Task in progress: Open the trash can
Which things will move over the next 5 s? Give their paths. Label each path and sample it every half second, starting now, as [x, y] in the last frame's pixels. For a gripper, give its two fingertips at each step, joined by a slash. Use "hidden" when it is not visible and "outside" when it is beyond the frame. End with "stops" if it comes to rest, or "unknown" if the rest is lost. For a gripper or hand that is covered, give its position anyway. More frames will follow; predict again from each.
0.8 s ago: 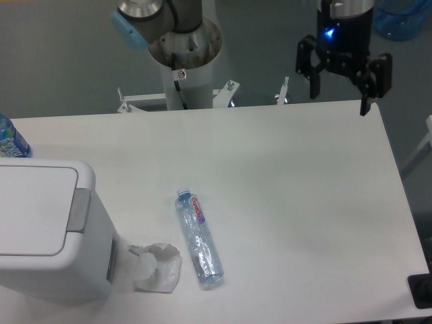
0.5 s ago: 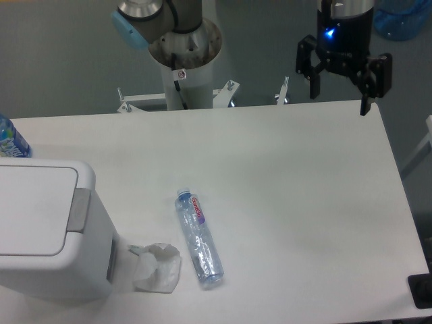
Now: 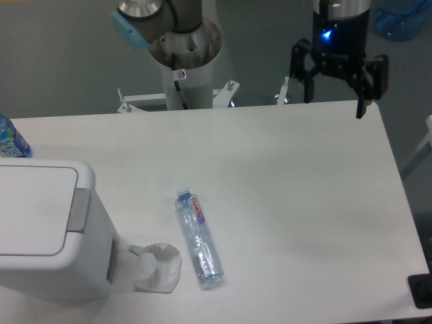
gripper: [361, 113]/[313, 99] [326, 142]/[271, 136] [281, 170]/[227, 166] [217, 210]/[163, 205] [183, 219]/[130, 212] [166, 218]/[112, 213] [146, 218]/[92, 212] [142, 219]/[88, 212] [143, 222]/[89, 215] [141, 224]/[85, 216] [220, 214]/[163, 212]

